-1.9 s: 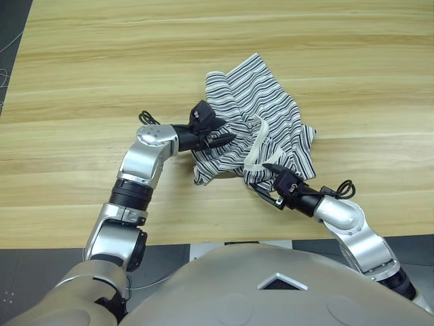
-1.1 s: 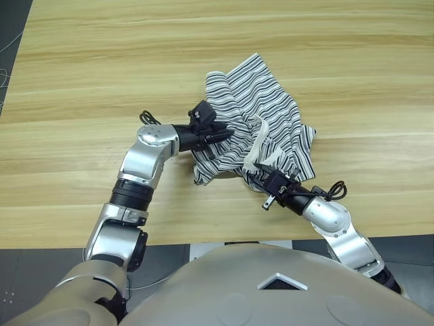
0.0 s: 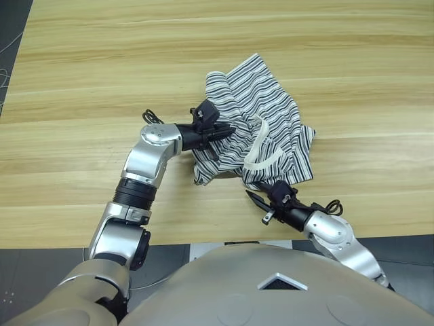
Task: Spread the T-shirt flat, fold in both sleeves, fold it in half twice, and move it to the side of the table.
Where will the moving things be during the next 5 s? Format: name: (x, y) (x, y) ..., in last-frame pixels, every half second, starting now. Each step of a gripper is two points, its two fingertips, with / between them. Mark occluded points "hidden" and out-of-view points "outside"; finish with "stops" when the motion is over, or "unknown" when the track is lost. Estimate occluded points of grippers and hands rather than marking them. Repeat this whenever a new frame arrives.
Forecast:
black and white striped T-shirt: (255, 127) (255, 127) (255, 127) (255, 127) (255, 127) (256, 126) (258, 123) (259, 123) (260, 106) (260, 84) (261, 62)
left gripper: (231, 124)/(236, 129) (232, 124)/(238, 129) (232, 124)/(238, 129) (232, 124)/(238, 129) (232, 124)/(238, 129) (232, 124)/(238, 128) (231, 120)/(238, 126) (233, 121)/(238, 125) (218, 89)/(223, 91) (200, 48)/(203, 50) (181, 8)/(184, 8)
right gripper: (245, 190)/(255, 181) (238, 192)/(245, 183) (236, 198)/(243, 190) (244, 192)/(250, 184) (244, 183)/(248, 179) (248, 178)/(251, 176) (263, 178)/(266, 176) (266, 178)/(269, 175) (293, 140)/(296, 137) (326, 93)/(329, 89) (360, 45)/(362, 41)

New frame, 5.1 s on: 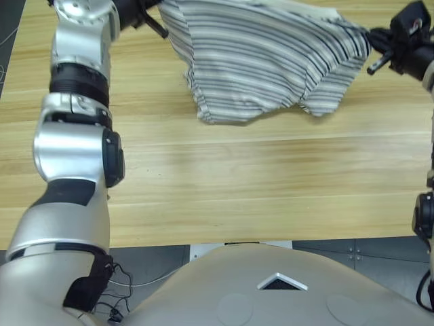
black and white striped T-shirt: (261, 58) (253, 28) (254, 54) (259, 120) (258, 122) (259, 124) (259, 124) (262, 124) (264, 126) (267, 128) (269, 130)
left gripper: (178, 0)/(180, 0) outside (199, 54)/(203, 58) (203, 175)/(204, 178) (201, 175)/(201, 185) (217, 164)/(212, 180) (235, 145)/(233, 158) (237, 160)/(235, 173) (238, 174)/(236, 186) (239, 187)/(238, 199) (235, 195)/(234, 206)
right gripper: (366, 36)/(368, 32) outside (342, 73)/(344, 69) (321, 189)/(323, 185) (311, 179)/(313, 170) (312, 148)/(313, 132) (270, 96)/(279, 84) (284, 92)/(294, 81) (288, 85)/(299, 74) (293, 77)/(304, 66) (297, 72)/(310, 60)

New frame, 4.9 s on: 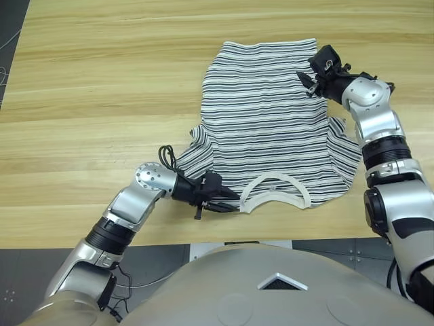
black and white striped T-shirt: (269, 130) (268, 131) (268, 131) (268, 132) (268, 132) (267, 132) (261, 131) (256, 130) stops
left gripper: (240, 198)/(239, 209) (216, 186)/(214, 195) (192, 173)/(189, 181) (176, 165)/(172, 170) (187, 155)/(184, 162) (190, 156)/(188, 160) (192, 153)/(192, 157) (194, 151)/(195, 153) (197, 154)/(199, 156) (201, 158)/(210, 160) (205, 162)/(216, 163)
right gripper: (296, 71)/(309, 60) (300, 74)/(314, 63) (304, 76)/(319, 66) (307, 77)/(323, 67) (306, 79)/(322, 69) (306, 82)/(322, 72) (308, 82)/(324, 73) (310, 83)/(326, 74) (308, 85)/(324, 77) (305, 89)/(320, 80) (328, 96)/(339, 92)

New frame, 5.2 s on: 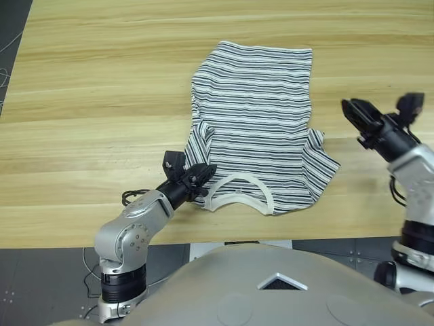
black and white striped T-shirt: (254, 129) (254, 130) (254, 130) (253, 130) (252, 130) (252, 130) (252, 130) (254, 130) (279, 134) (276, 133) (277, 130)
left gripper: (206, 164)/(217, 165) (207, 155)/(218, 155) (205, 152)/(216, 152) (203, 151)/(213, 151) stops
right gripper: (342, 101)/(351, 99) (324, 175)/(324, 170) (324, 178)/(322, 172) (322, 171)/(319, 165) (324, 166)/(322, 159) (329, 161)/(328, 155) (322, 162)/(319, 155) (327, 161)/(326, 157) (363, 145)/(364, 141) (335, 154)/(337, 151) (309, 154)/(314, 151)

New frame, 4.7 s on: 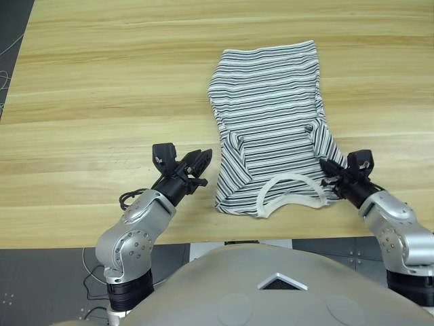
black and white striped T-shirt: (273, 132) (279, 128) (276, 132) (273, 136) (265, 132) (259, 126) (260, 125) (260, 124) (260, 123) stops
left gripper: (201, 150)/(212, 149) (201, 149)/(212, 149) (215, 166)/(223, 171) (230, 182)/(234, 193) (222, 174)/(224, 186) (209, 160)/(211, 168) (212, 162)/(214, 166) (213, 163)/(215, 166) (213, 165)/(215, 168) (211, 150)/(216, 160) (208, 144)/(214, 157)
right gripper: (319, 162)/(322, 159) (302, 149)/(309, 145) (322, 125)/(332, 119) (342, 101)/(354, 93) (338, 119)/(342, 122) (324, 168)/(323, 179) (312, 195)/(318, 205) (288, 185)/(298, 204) (273, 165)/(288, 190) (266, 176)/(280, 190) (265, 182)/(275, 189)

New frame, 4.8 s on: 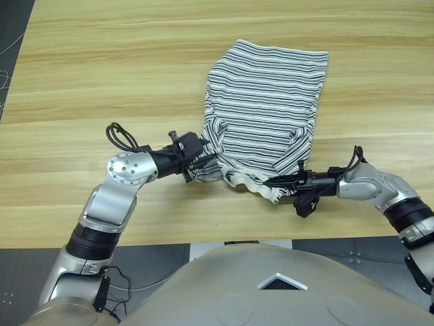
black and white striped T-shirt: (260, 120) (260, 120) (261, 121) (261, 121) (262, 121) (262, 122) (260, 135) (260, 123) (261, 104) (261, 93) (260, 90)
left gripper: (210, 141)/(217, 155) (206, 148)/(209, 160) (202, 154)/(200, 165) (206, 160)/(200, 169) (221, 163)/(212, 170) (224, 170)/(220, 172) (227, 188)/(224, 190) (224, 151)/(223, 154) (218, 101)/(221, 104) (214, 72)/(217, 75) (214, 61)/(218, 67)
right gripper: (262, 183)/(275, 191) (268, 182)/(276, 187) (273, 181)/(278, 184) (276, 180)/(279, 182) (276, 180)/(279, 182) (275, 180)/(279, 182) (275, 196)/(279, 197) (280, 156)/(283, 155) (286, 101)/(289, 99) (289, 72)/(292, 69) (285, 70)/(289, 64)

